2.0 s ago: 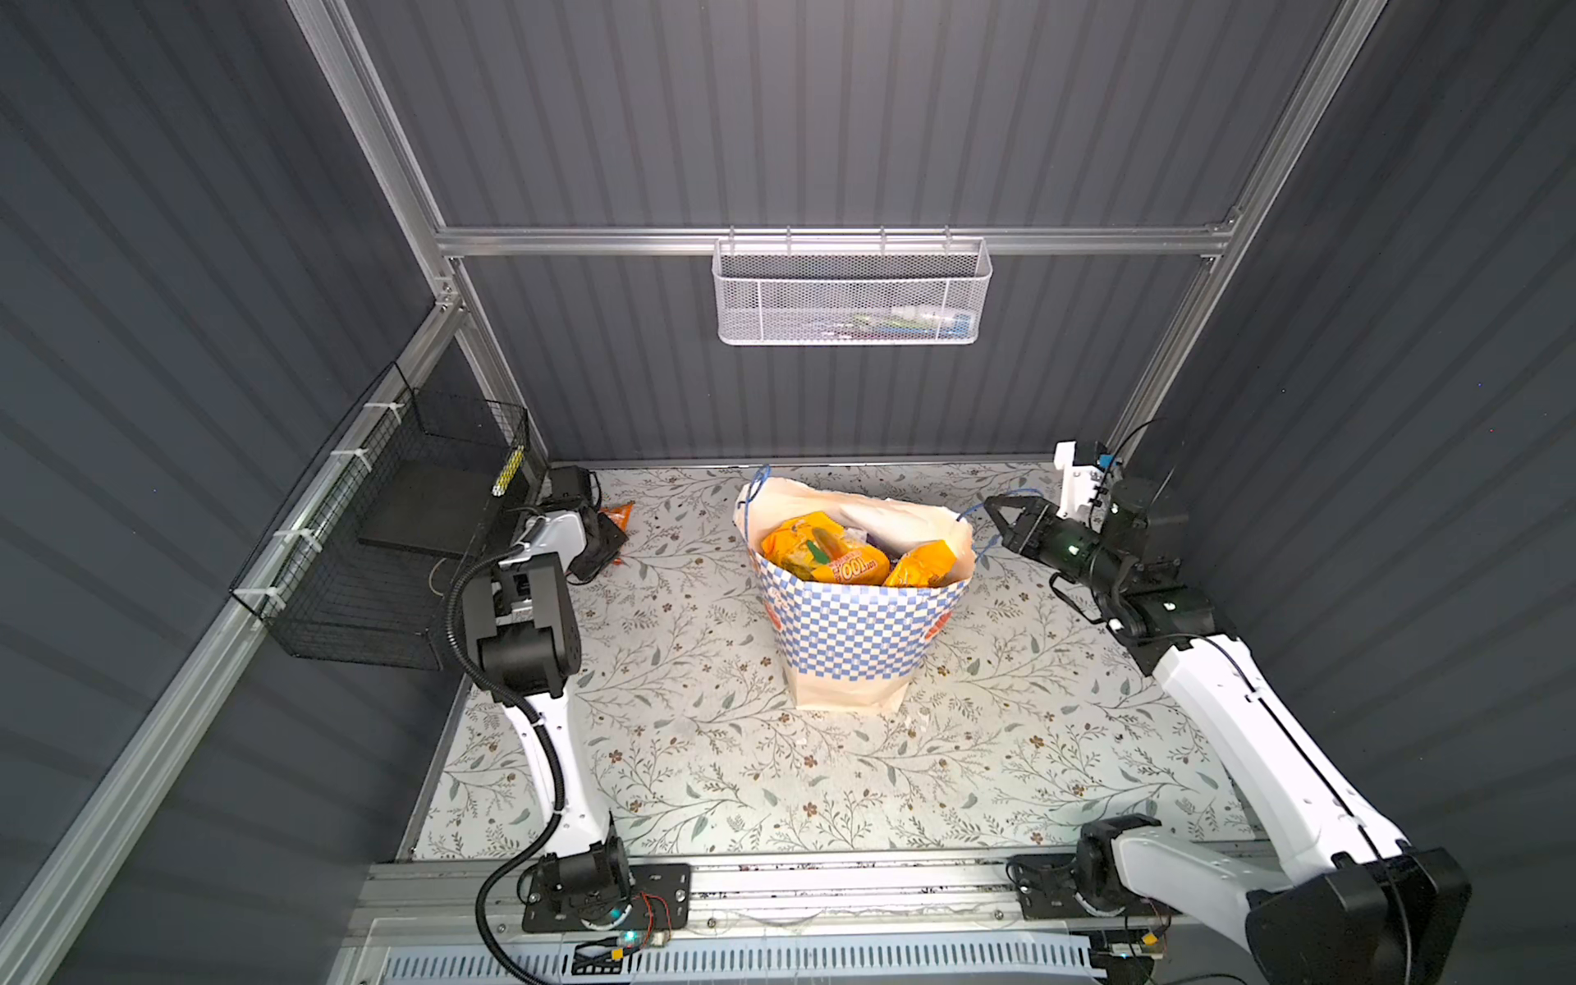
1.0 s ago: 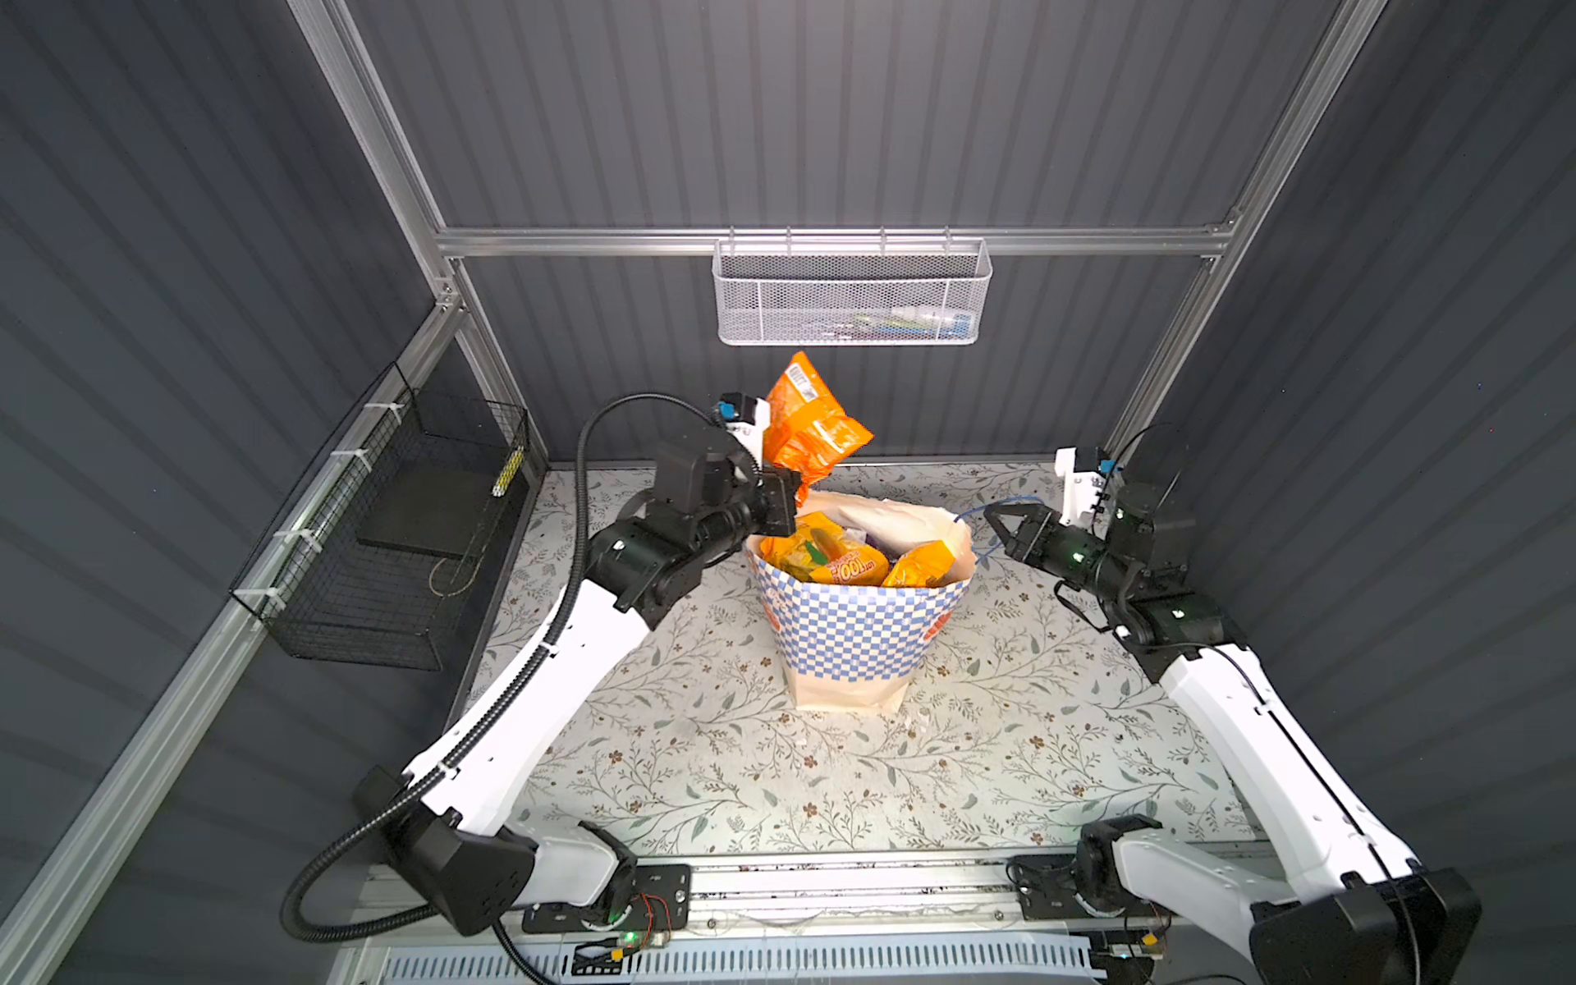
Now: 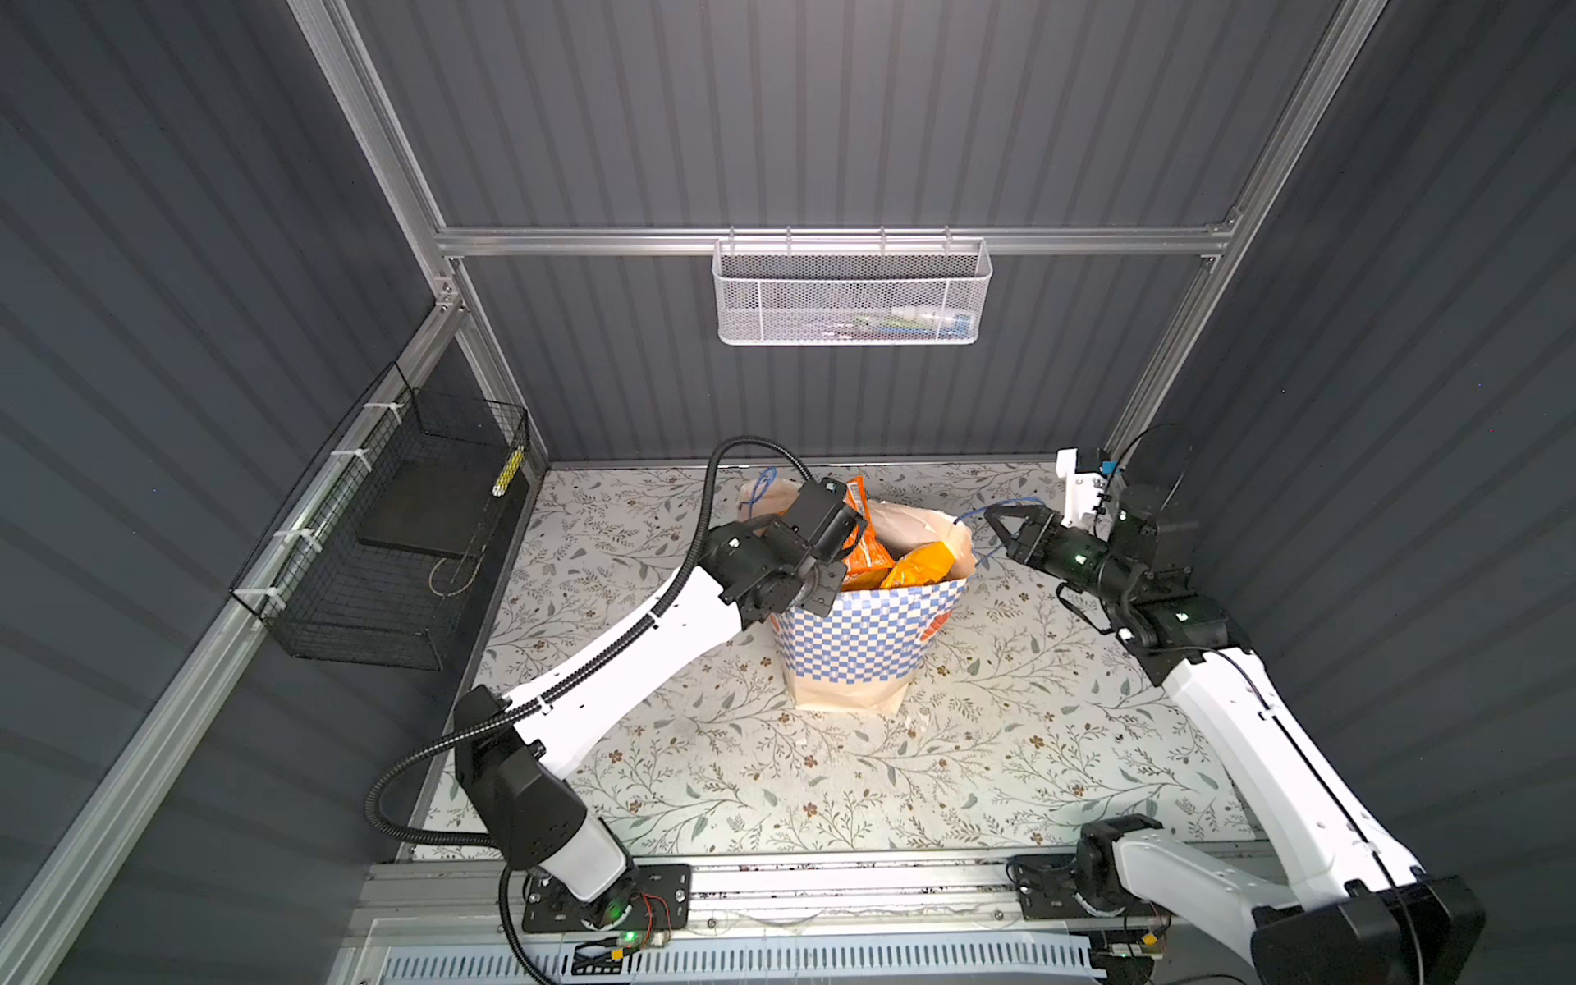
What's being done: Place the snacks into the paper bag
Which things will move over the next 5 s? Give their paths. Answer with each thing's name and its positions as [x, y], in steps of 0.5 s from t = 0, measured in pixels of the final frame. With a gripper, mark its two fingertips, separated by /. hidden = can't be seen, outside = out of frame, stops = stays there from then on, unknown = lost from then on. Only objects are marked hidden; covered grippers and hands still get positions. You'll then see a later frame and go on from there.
orange snack bag: [859, 539] [855, 555] [852, 566] hidden [846, 572] [839, 564] [810, 550] [781, 537] stops
yellow snack bag: [918, 569] [924, 569] [926, 569] [927, 572] [928, 574] [924, 572] [904, 566] [884, 559] [876, 555] stops
left gripper: [857, 557]/[847, 542] [856, 563]/[845, 550] [879, 566]/[862, 557] [891, 585]/[874, 576] [898, 574]/[883, 563] [919, 552]/[911, 531] [898, 564]/[885, 550] [877, 576]/[859, 569] [829, 567]/[821, 541] [773, 547]/[774, 499] [764, 505]/[762, 486]

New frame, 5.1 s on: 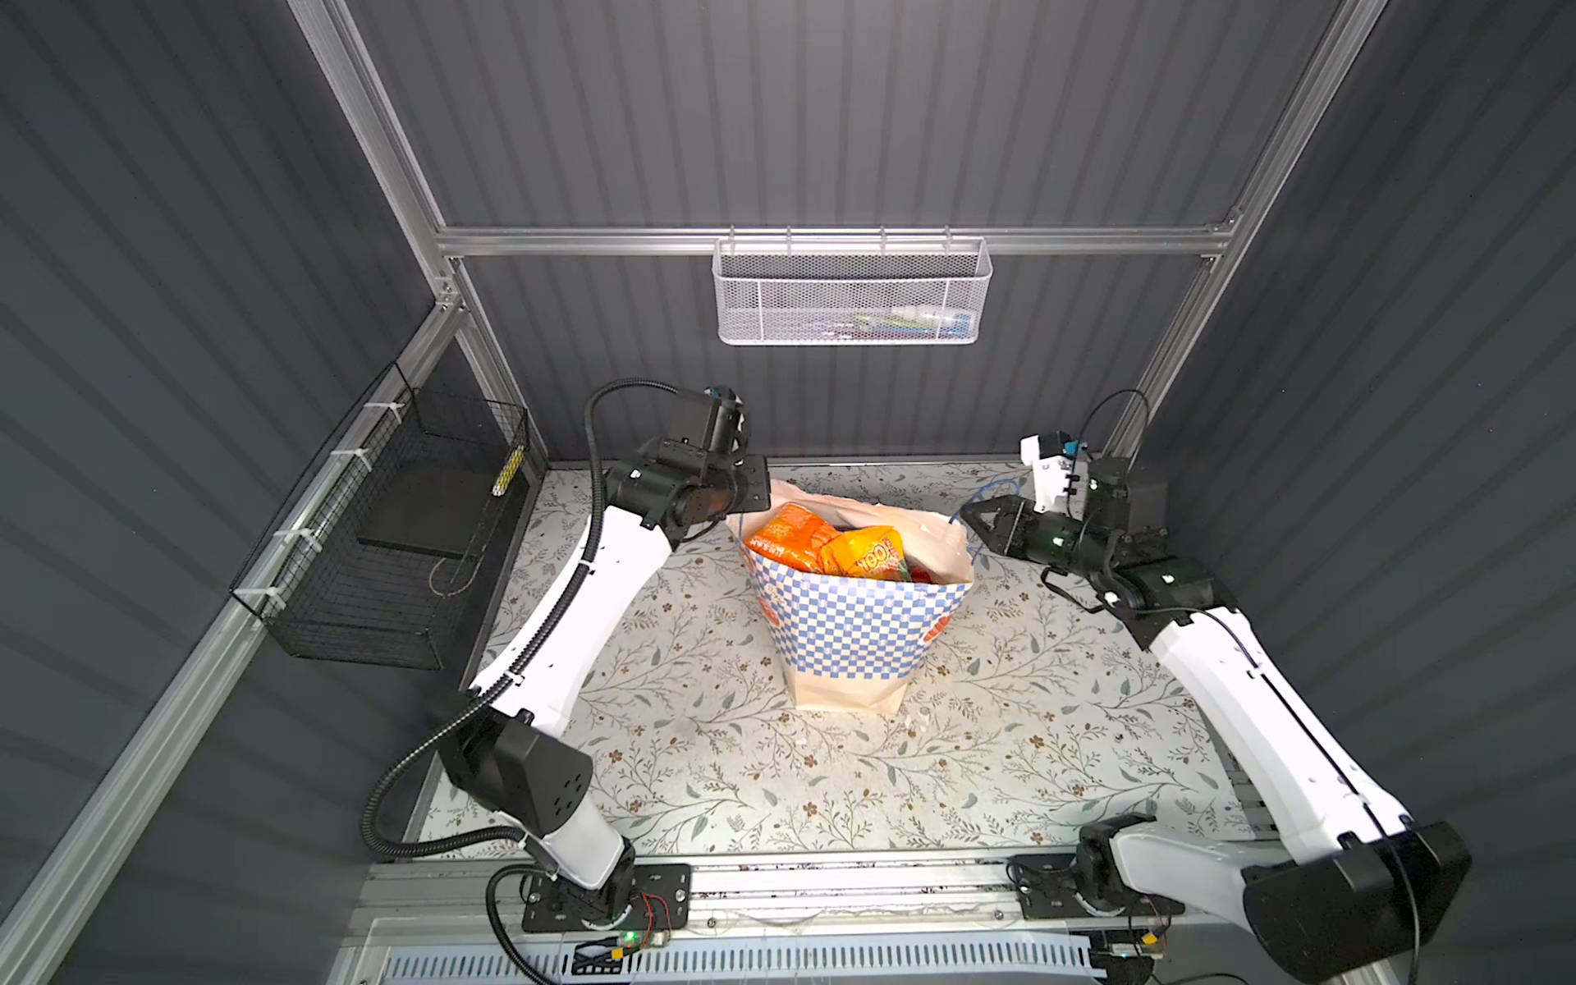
orange snack bag: [791, 537] [842, 500] [848, 520] [829, 537] [813, 543] stops
blue checkered paper bag: [855, 596] [877, 557] [883, 573] [872, 588] stops
yellow snack bag: [864, 554] [906, 517] [914, 544] [900, 554] [887, 555] stops
left gripper: [763, 497]/[761, 485] [847, 460]/[847, 446] [835, 460]/[835, 446] [808, 487]/[808, 472] [790, 507]/[799, 471] [733, 560]/[731, 506] [702, 598]/[696, 555] [688, 621]/[683, 596] [675, 624]/[658, 604] [674, 616]/[652, 597] [670, 613]/[650, 591]
right gripper: [958, 507]/[965, 517] [941, 443]/[946, 453] [941, 468]/[944, 478] [935, 488]/[940, 498] [951, 475]/[973, 510] [1019, 497]/[1029, 552] [1053, 540]/[1043, 591] [1059, 576]/[1037, 617] [1049, 580]/[1030, 619] stops

